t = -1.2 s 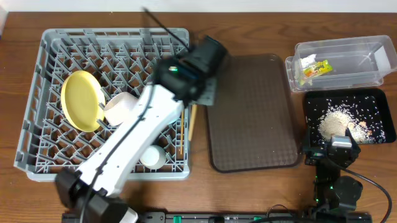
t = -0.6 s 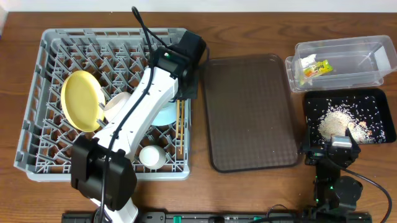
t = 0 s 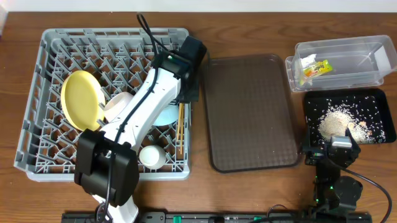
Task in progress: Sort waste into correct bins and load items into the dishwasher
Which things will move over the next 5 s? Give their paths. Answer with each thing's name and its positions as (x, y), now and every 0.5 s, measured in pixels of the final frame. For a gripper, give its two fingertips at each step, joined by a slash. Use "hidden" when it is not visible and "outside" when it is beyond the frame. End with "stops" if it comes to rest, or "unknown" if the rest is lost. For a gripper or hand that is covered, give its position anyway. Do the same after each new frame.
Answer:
wooden chopstick: (181, 106) (182, 118) stops
left gripper: (178, 99)/(184, 99) (169, 100)/(185, 102) (87, 111)/(149, 118) (42, 113)/(117, 109) (38, 103)/(107, 92) (87, 113)/(130, 110) (92, 116)/(133, 113) (98, 119)/(135, 116) (100, 122)/(136, 119) (100, 126)/(135, 121) (100, 126)/(135, 122)

